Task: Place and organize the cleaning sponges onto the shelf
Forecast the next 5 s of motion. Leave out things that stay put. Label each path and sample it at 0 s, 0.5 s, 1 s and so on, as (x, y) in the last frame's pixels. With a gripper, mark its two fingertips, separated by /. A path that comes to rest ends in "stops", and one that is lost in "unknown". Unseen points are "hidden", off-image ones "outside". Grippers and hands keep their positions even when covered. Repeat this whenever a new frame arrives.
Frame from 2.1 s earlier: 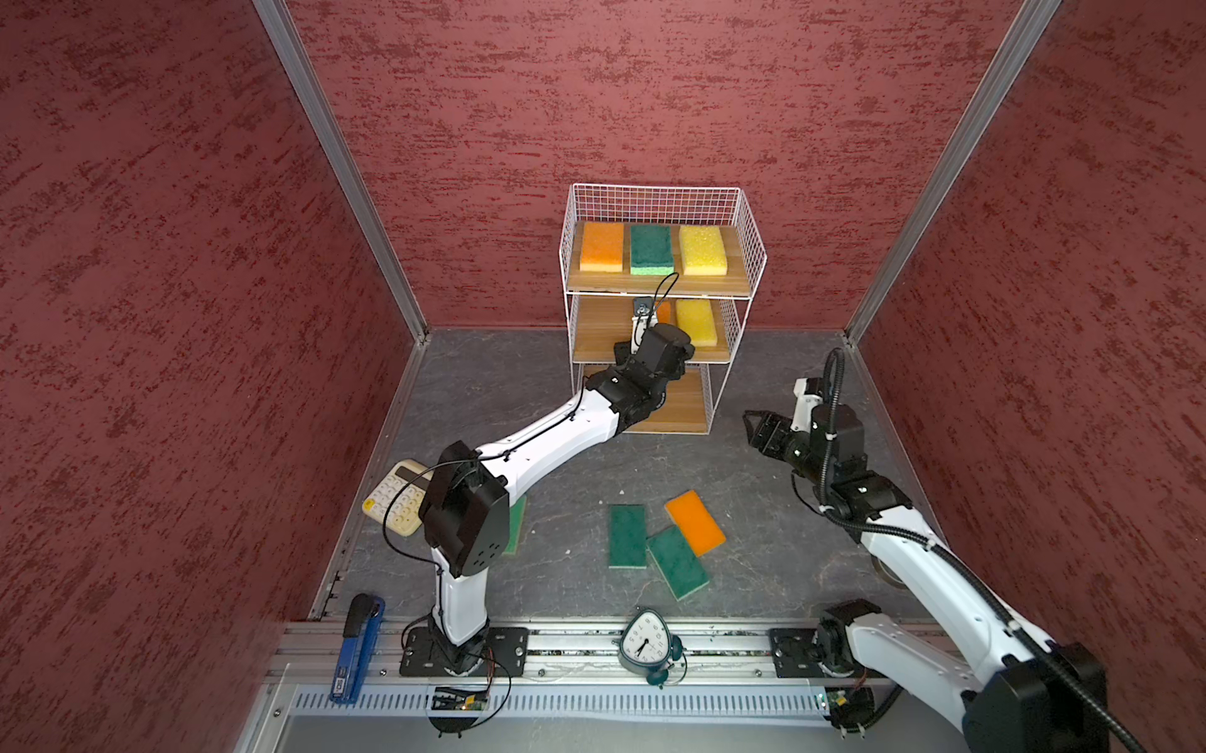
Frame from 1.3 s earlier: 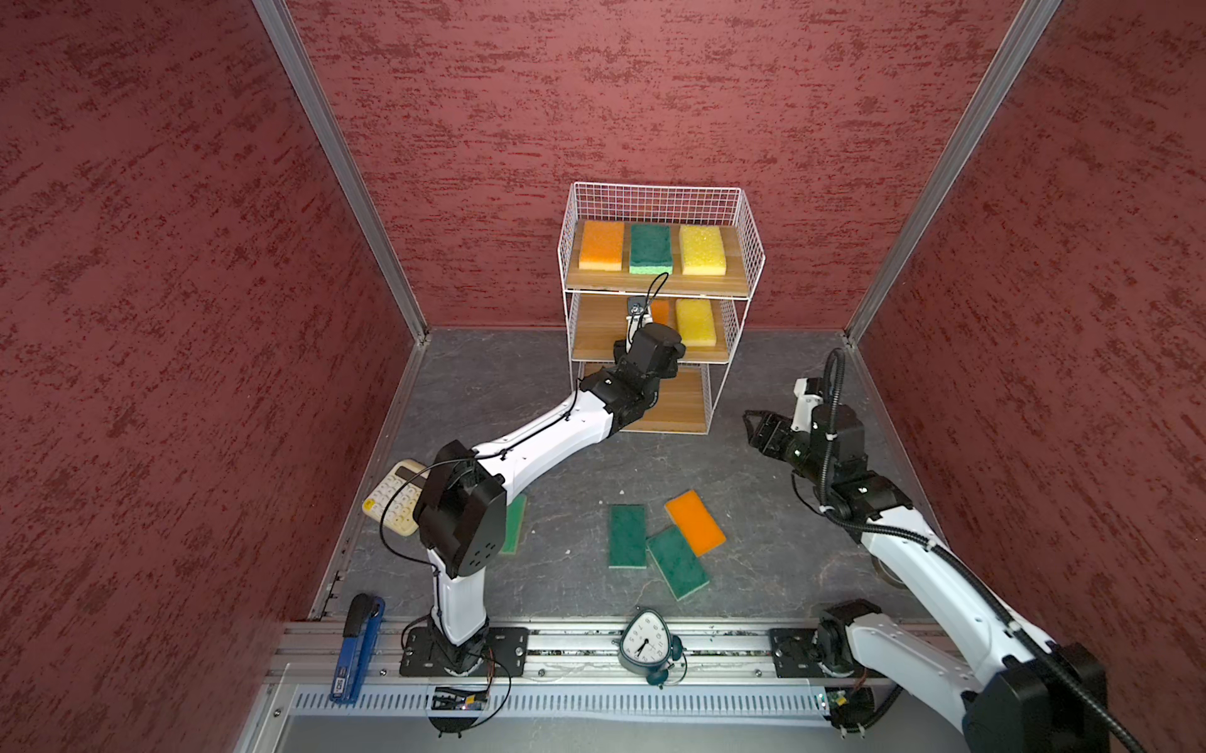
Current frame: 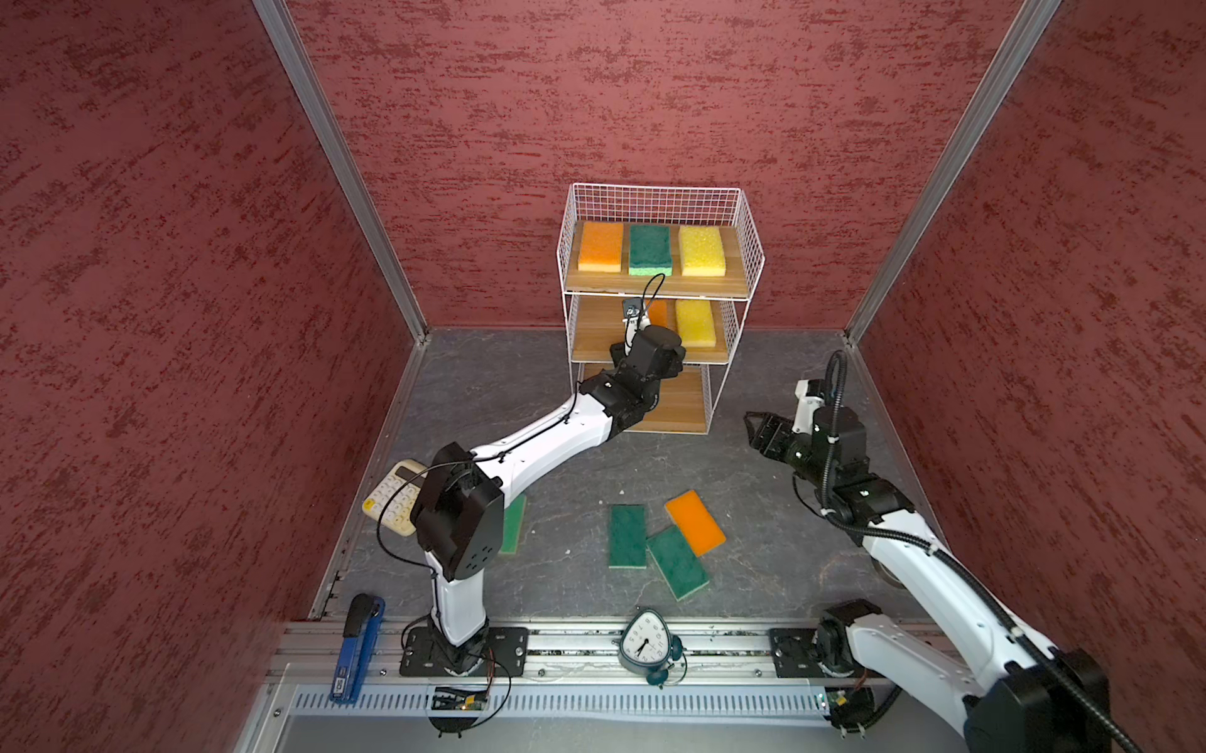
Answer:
dark green sponge: (627, 537) (627, 537) (627, 537) (627, 537) (627, 537) (627, 535) (598, 511) (592, 506) (592, 506) hidden hidden
robot's left gripper: (633, 342)/(668, 337) (623, 351)/(660, 347) (586, 386)/(625, 381) (568, 476)/(604, 473) (603, 538)/(636, 540) (613, 540)/(636, 540) (572, 510)/(602, 510) (567, 504)/(608, 507) (570, 523)/(615, 524) (576, 527)/(613, 527) (570, 517)/(601, 517)

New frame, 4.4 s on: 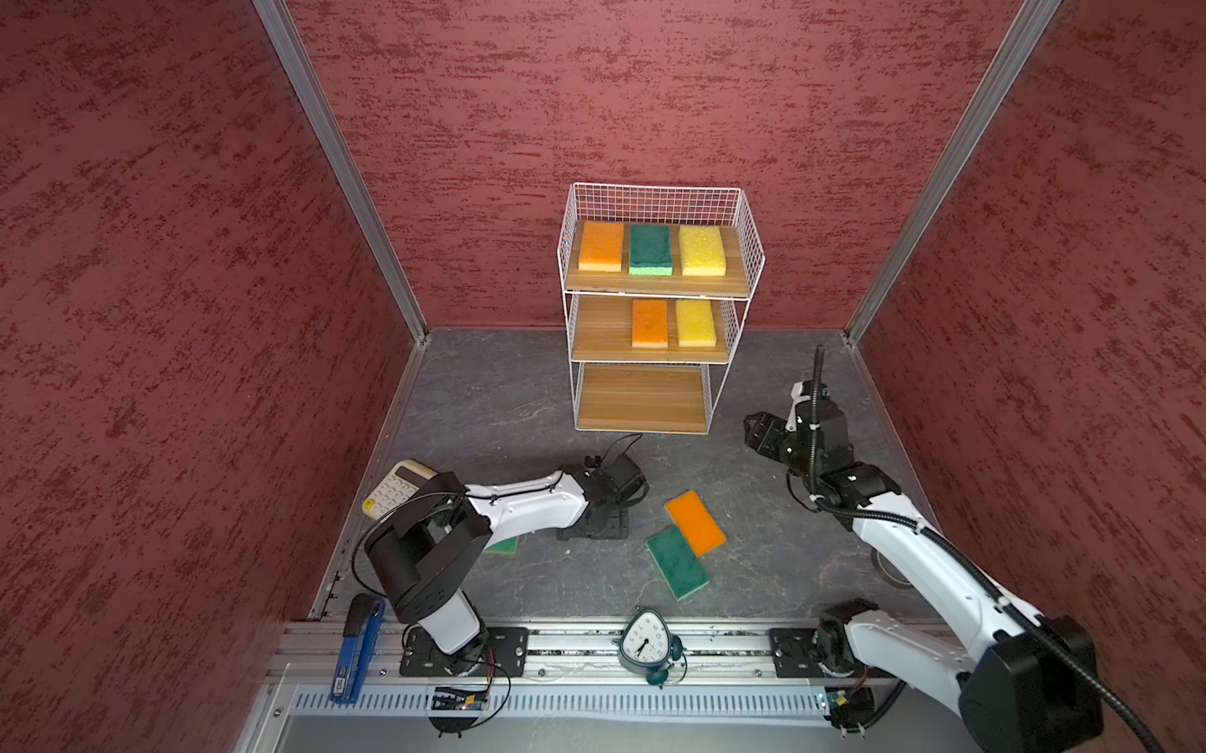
dark green sponge: hidden hidden (594, 437) (601, 380) (606, 340) (609, 326) (607, 319) (604, 318) (601, 320) stops
robot's left gripper: (575, 528)/(615, 528) (571, 523)/(602, 523) (573, 465)/(606, 466) (585, 405)/(619, 410) (588, 362)/(622, 365) (589, 353)/(623, 355) (589, 342)/(623, 342) (589, 344)/(623, 343) (585, 345)/(619, 344) (580, 346)/(618, 344) (575, 349)/(616, 346)
robot's right gripper: (746, 419)/(775, 432) (733, 430)/(762, 440) (729, 429)/(759, 436) (724, 434)/(755, 438) (719, 431)/(749, 434) stops

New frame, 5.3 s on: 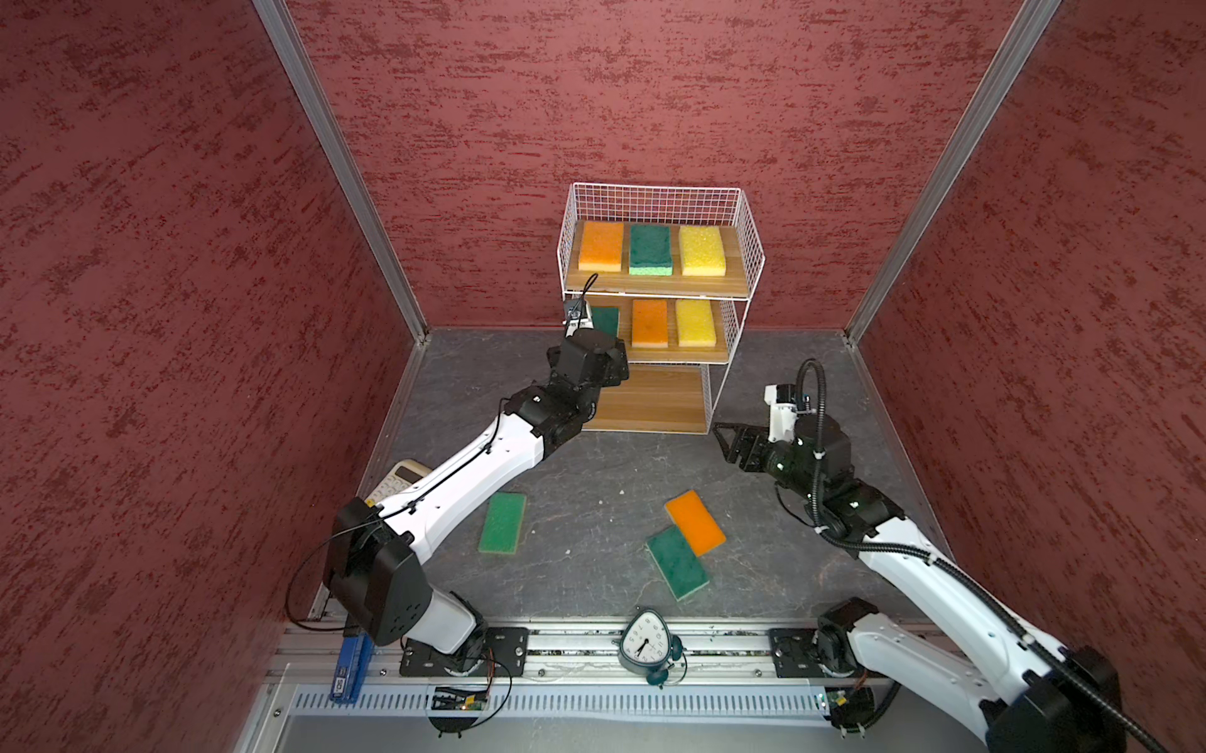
robot's left gripper: (573, 345)/(616, 341) (586, 359)/(607, 355) (593, 358)/(594, 358) (603, 364)/(603, 364) (602, 359)/(602, 359) (602, 357)/(602, 357) (604, 344)/(604, 344) stops

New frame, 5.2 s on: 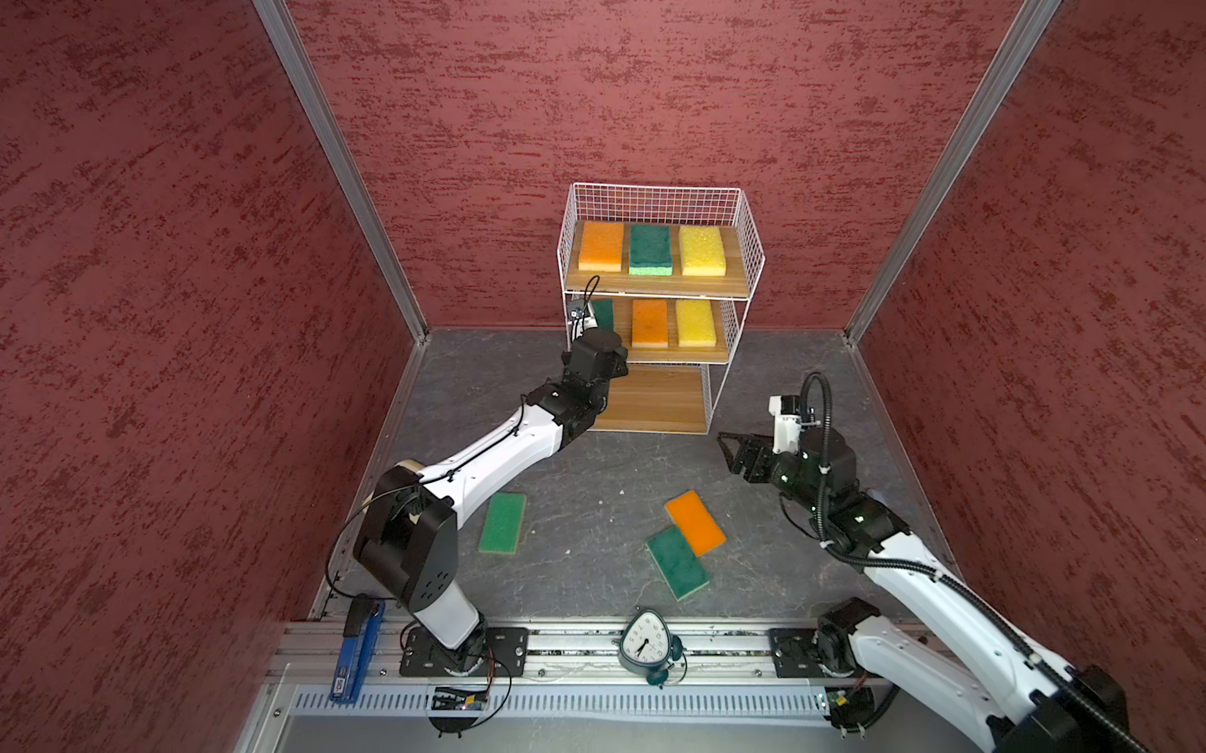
robot's left gripper: (600, 336)/(600, 336) (597, 335)/(598, 335) (598, 337)/(600, 337) (602, 338)/(603, 338) (604, 338)/(606, 337) (577, 344)/(586, 342) (520, 400)/(543, 393) (503, 457)/(533, 445) (500, 472)/(531, 459) stops
robot's right gripper: (718, 436)/(747, 438) (718, 436)/(747, 438) (718, 437)/(747, 438) (721, 436)/(750, 438) (721, 437)/(750, 438) (722, 438)/(752, 441) (722, 444)/(754, 452) (719, 467)/(752, 479) (709, 483)/(743, 493) (702, 500)/(736, 507) (697, 511)/(728, 515)

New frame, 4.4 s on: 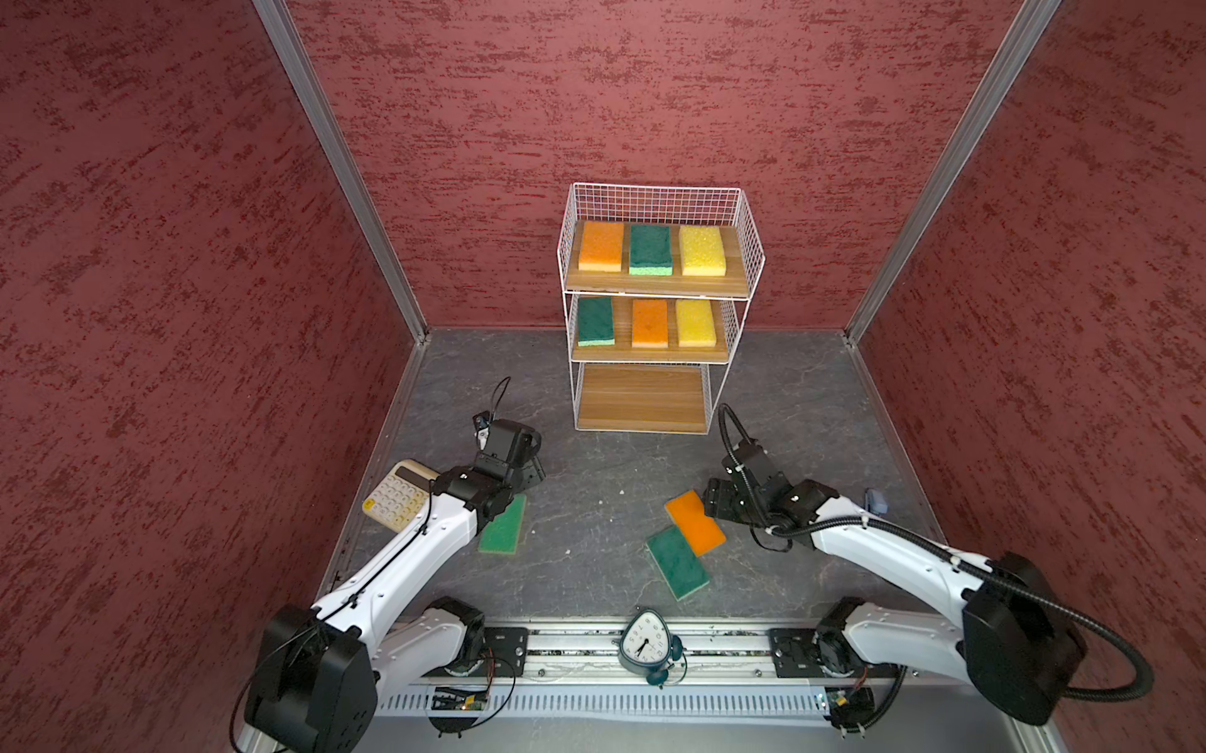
orange sponge: (695, 521) (695, 521) (692, 520) (699, 498) (704, 492) stops
robot's right gripper: (703, 498)/(737, 505) (699, 511)/(730, 515) (691, 511)/(707, 512) (704, 488)/(717, 491) (709, 470)/(732, 477) (708, 479)/(748, 489) (697, 490)/(738, 495) (687, 494)/(726, 496) (684, 500)/(722, 501) stops

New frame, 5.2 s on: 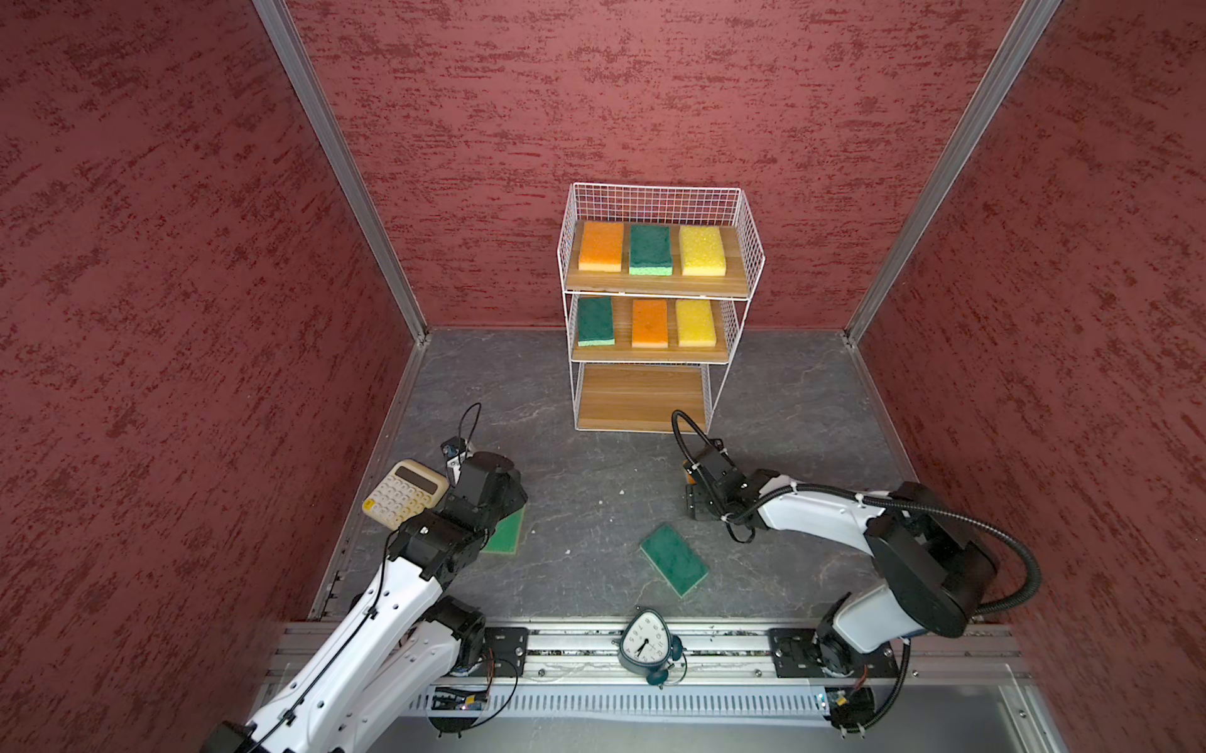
orange sponge: (703, 486) hidden hidden (676, 410) (679, 400) (682, 396) stops
robot's right gripper: (692, 503)/(724, 502) (690, 500)/(715, 500) (667, 456)/(688, 459) (670, 428)/(690, 431) (675, 419)/(696, 421) (675, 414)/(696, 416) (678, 408)/(699, 411) stops

